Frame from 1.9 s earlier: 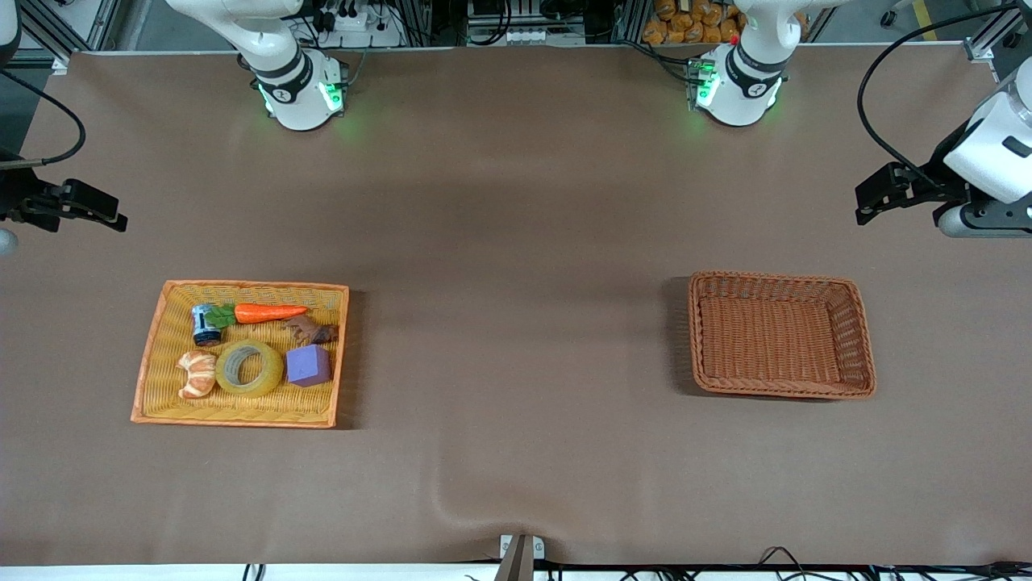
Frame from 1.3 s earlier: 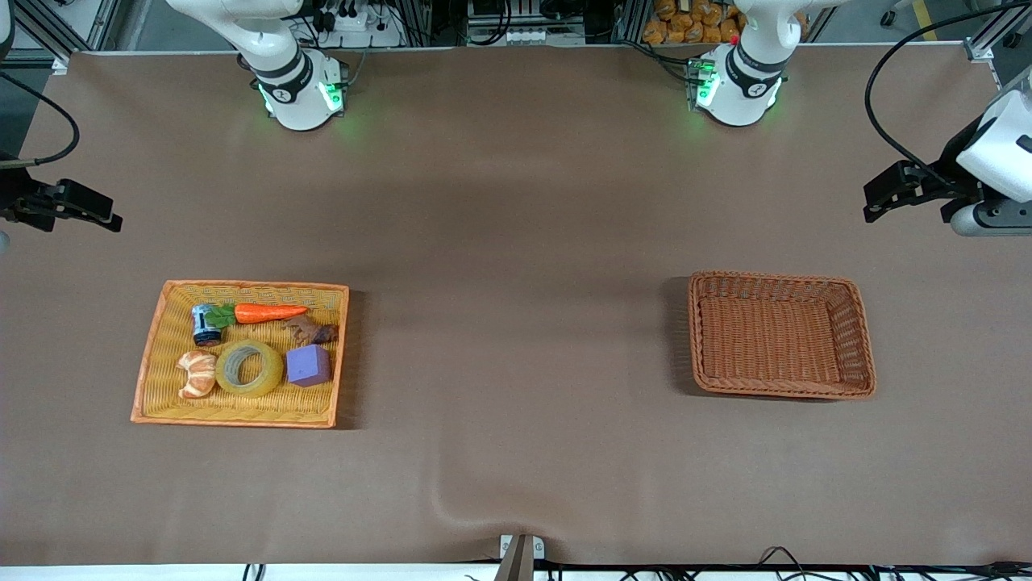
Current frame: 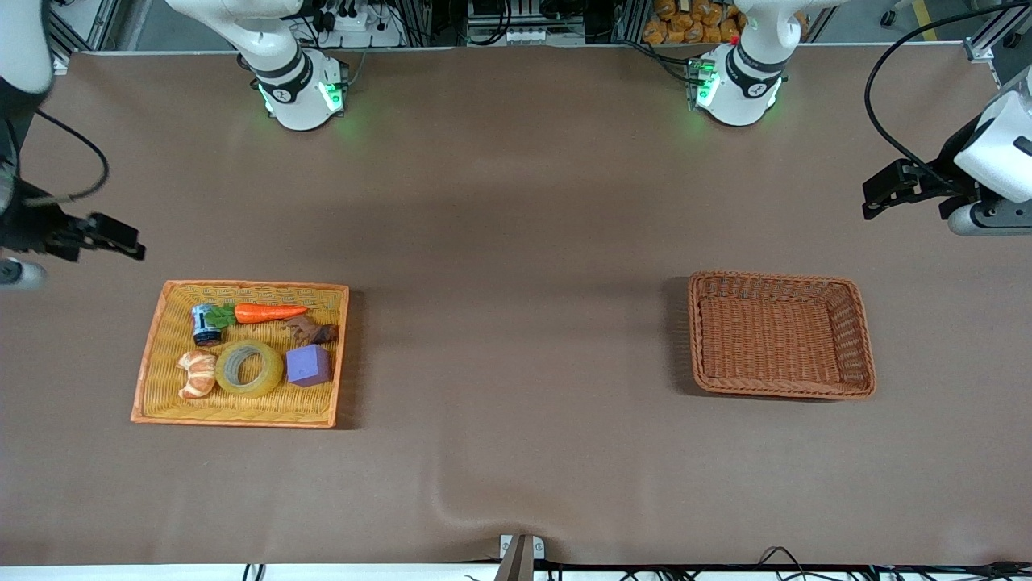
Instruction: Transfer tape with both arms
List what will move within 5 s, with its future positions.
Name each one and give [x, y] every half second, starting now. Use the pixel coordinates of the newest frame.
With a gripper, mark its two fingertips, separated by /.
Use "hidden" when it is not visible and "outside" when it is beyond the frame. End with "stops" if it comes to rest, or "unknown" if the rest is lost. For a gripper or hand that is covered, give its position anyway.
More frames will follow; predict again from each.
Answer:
yellow tape roll: [248, 368] [248, 368] [248, 368] [248, 368] [240, 368] [299, 359] [441, 337] hidden [497, 329] stops
robot's left gripper: [868, 214]/[938, 213] [867, 215]/[937, 214] [866, 215]/[935, 214] [861, 224]/[930, 223] [857, 229]/[925, 229] [843, 246]/[909, 247] [782, 311]/[839, 316] [743, 325]/[797, 332] [682, 321]/[734, 322] [555, 342]/[600, 333] [509, 347]/[550, 338]
robot's right gripper: [83, 258]/[143, 256] [184, 342]/[236, 328] [238, 361]/[276, 337] [260, 355]/[282, 340] [260, 355]/[269, 349] [280, 350]/[290, 343] [478, 322]/[489, 317] [510, 326]/[522, 323] [433, 337]/[477, 329] [197, 331]/[254, 332] [69, 268]/[133, 269]

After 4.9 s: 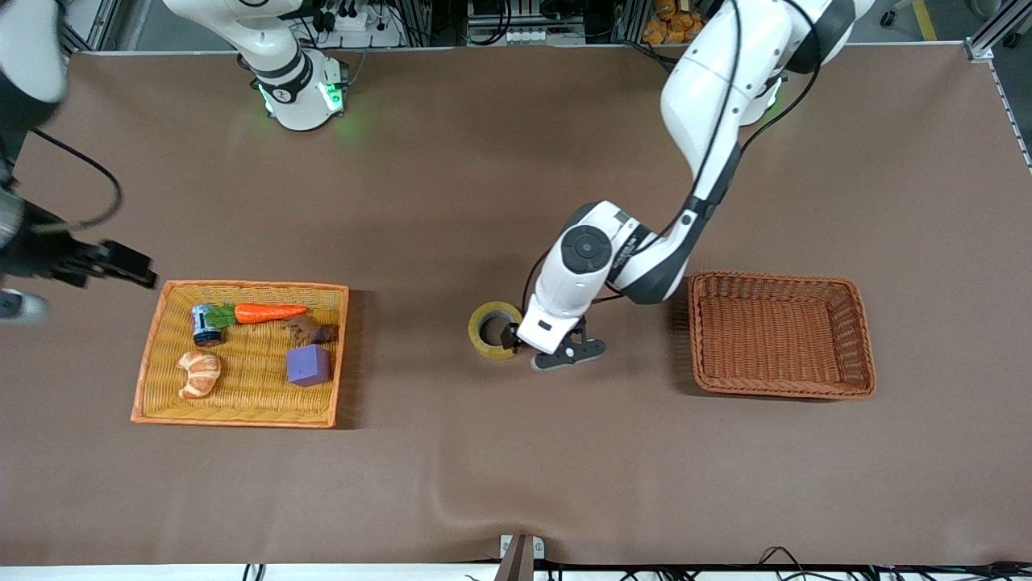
yellow tape roll: [497, 329] [497, 329] [508, 331] [629, 335] [750, 338] [774, 336] [780, 333] stops
robot's left gripper: [514, 349]/[556, 339] [495, 333]/[535, 327] [514, 337]/[530, 336] [596, 347]/[607, 345] [777, 345]/[789, 345] [797, 330]/[809, 330] [797, 343]/[828, 343] [855, 293]/[921, 292] [863, 250]/[932, 250] [859, 224]/[927, 228] [858, 219]/[925, 223]
robot's right gripper: [90, 282]/[154, 283] [20, 237]/[86, 240] [26, 224]/[91, 226] [43, 230]/[106, 233] [40, 233]/[103, 236] stops

